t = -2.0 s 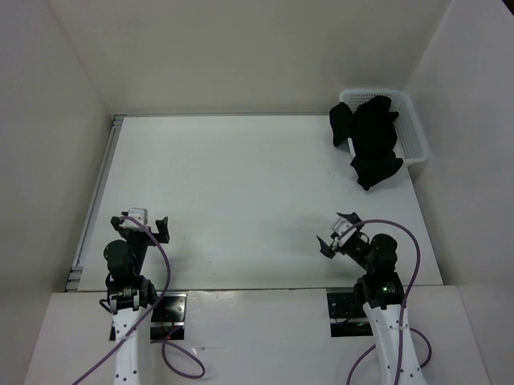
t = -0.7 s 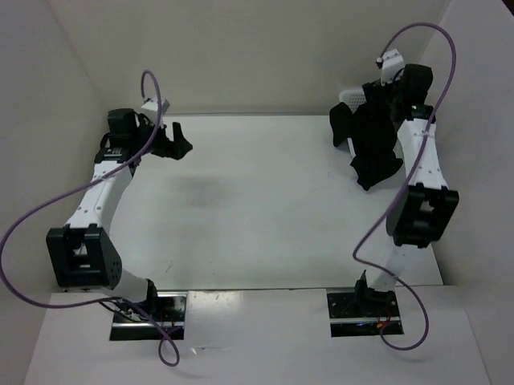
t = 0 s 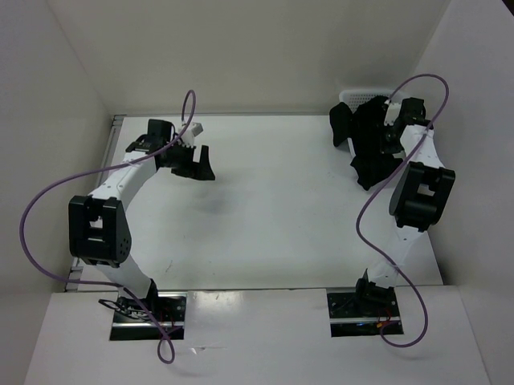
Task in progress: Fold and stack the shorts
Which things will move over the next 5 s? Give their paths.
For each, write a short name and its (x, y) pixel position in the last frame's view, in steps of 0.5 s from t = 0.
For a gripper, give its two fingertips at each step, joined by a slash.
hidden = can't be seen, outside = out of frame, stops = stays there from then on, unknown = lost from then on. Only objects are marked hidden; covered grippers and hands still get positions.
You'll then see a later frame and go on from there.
black shorts: (369, 141) (341, 115) (258, 143) (194, 252) (194, 252) (194, 252) (194, 248) (225, 211) (237, 209) (237, 205) (222, 177)
robot's left gripper: (197, 174)/(215, 178) (191, 164)/(210, 170) (152, 141)/(176, 145) (136, 160)/(163, 162) (85, 174)/(118, 169) (85, 182)/(118, 176) (80, 165)/(113, 160) (162, 148)/(188, 153) (225, 202)/(243, 218) (221, 222)/(221, 222) (189, 158)/(205, 163)
robot's right gripper: (381, 153)/(381, 153) (367, 63)/(367, 63) (253, 49)/(267, 39) (247, 179)/(261, 163) (192, 233)/(193, 209) (180, 241)/(180, 236) (185, 181)/(185, 181) (261, 144)/(261, 144) (288, 153)/(288, 153) (294, 162)/(294, 162) (280, 172)/(291, 170)

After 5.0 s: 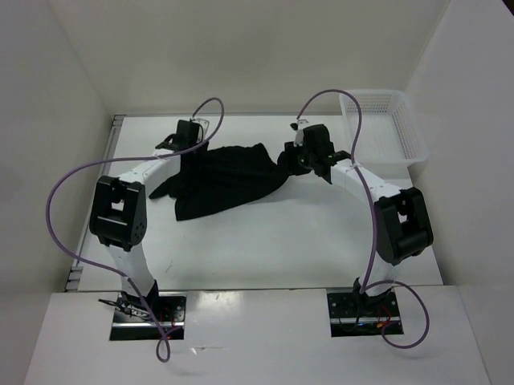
black shorts: (222, 177) (225, 176) (225, 176) (225, 177) (224, 175) (229, 141) (253, 130) (265, 198) (267, 213) stops
robot's left gripper: (185, 162)/(199, 166) (181, 211)/(197, 218) (183, 211)/(196, 217) (187, 217)/(187, 217) (184, 219)/(184, 219) (175, 99)/(175, 99) (168, 144)/(168, 144) (181, 230)/(181, 230) (182, 246)/(195, 253) (179, 206)/(193, 211) (192, 203)/(200, 206)
robot's right gripper: (282, 169)/(289, 168) (284, 176)/(300, 172) (286, 181)/(303, 176) (285, 194)/(301, 190) (292, 195)/(295, 194) (281, 101)/(281, 101) (305, 139)/(305, 139) (314, 226)/(314, 226) (335, 248)/(334, 224) (334, 210)/(336, 199) (306, 226)/(306, 226)

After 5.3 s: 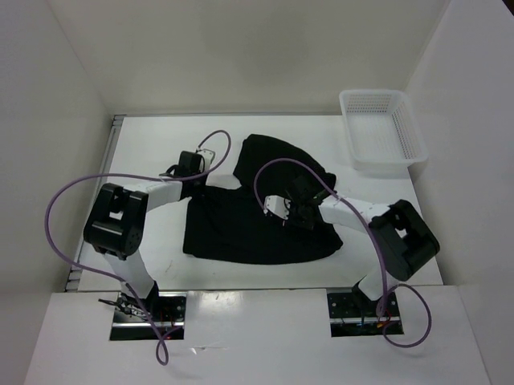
black shorts: (264, 210) (261, 200) (260, 199) (261, 204) (260, 206) (260, 206) (260, 207) (258, 209) (252, 214) stops
robot's left gripper: (197, 190)/(199, 191) (178, 177)/(188, 180) (179, 234)/(188, 238) (177, 241)/(186, 245) (201, 187)/(217, 197) (229, 155)/(244, 161) (243, 166)/(248, 169) (232, 175)/(232, 175) (212, 153)/(228, 158) (218, 160)/(232, 164) (229, 170)/(229, 170)
robot's right gripper: (302, 222)/(302, 222) (289, 192)/(289, 192) (299, 228)/(299, 228) (313, 240)/(313, 240) (298, 181)/(301, 176) (314, 168)/(327, 163) (310, 173)/(326, 168) (311, 168)/(311, 168) (300, 171)/(300, 171) stops

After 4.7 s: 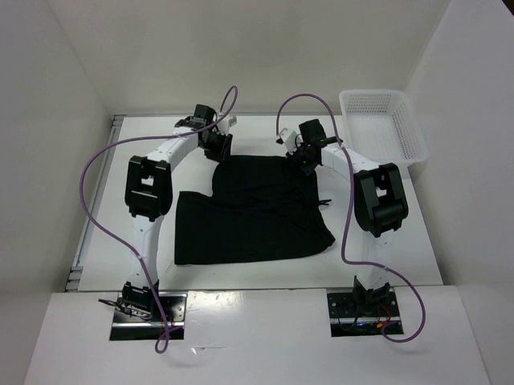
robot's left gripper: (227, 163)/(231, 164) (224, 155)/(224, 155) (218, 185)/(228, 191) (196, 177)/(208, 181) (199, 189)/(211, 192) (209, 199)/(209, 199) (195, 137)/(195, 137) (192, 210)/(193, 211) (177, 225)/(187, 232) (184, 217)/(194, 223) (182, 222)/(192, 228)
robot's right gripper: (301, 171)/(301, 170) (302, 161)/(302, 161) (290, 173)/(290, 172) (294, 191)/(294, 190) (295, 191)/(295, 190) (295, 191)/(295, 191) (306, 160)/(306, 160) (304, 175)/(304, 175) (301, 190)/(301, 190) stops

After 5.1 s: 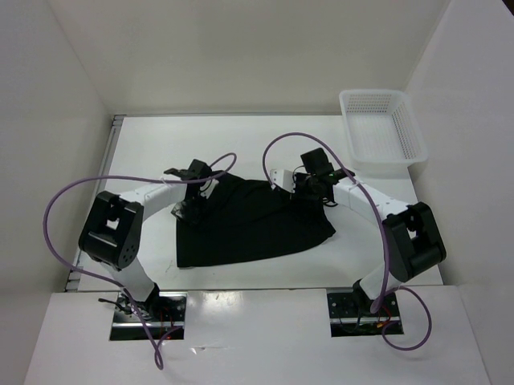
robot's left gripper: (182, 220)/(192, 225) (185, 221)/(192, 221) (181, 226)/(188, 225) (179, 227)/(187, 226) (183, 220)/(186, 220) (184, 226)/(187, 225) (184, 211)/(184, 211) (178, 220)/(179, 219) (177, 220)/(183, 219) (178, 222)/(185, 221) (181, 215)/(184, 215)

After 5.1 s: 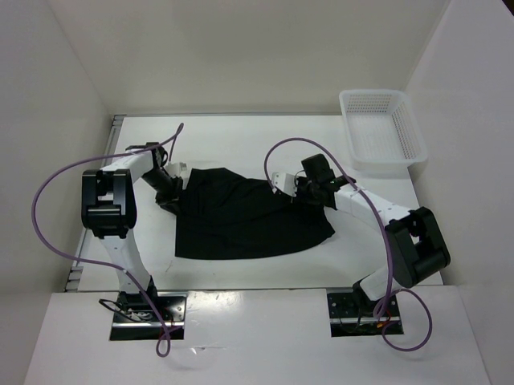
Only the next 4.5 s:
black shorts: (248, 217) (252, 218) (261, 224) (259, 233) (259, 237) (262, 237) (260, 228) (254, 209) (246, 196) (246, 196)
robot's left gripper: (182, 216)/(184, 215) (183, 187)/(183, 187) (192, 233)/(192, 233) (174, 248)/(174, 248) (173, 244)/(180, 245) (199, 199)/(206, 199) (209, 205)/(210, 205) (191, 177)/(191, 177) (179, 171)/(190, 173) (170, 229)/(180, 228)
robot's right gripper: (304, 194)/(304, 193) (308, 192)/(309, 192) (320, 189)/(320, 188) (325, 218)/(325, 217) (329, 255)/(312, 233) (312, 229)/(309, 204) (318, 231)/(320, 213) (310, 192)/(311, 191) (295, 149)/(310, 133) (297, 189)/(307, 178)

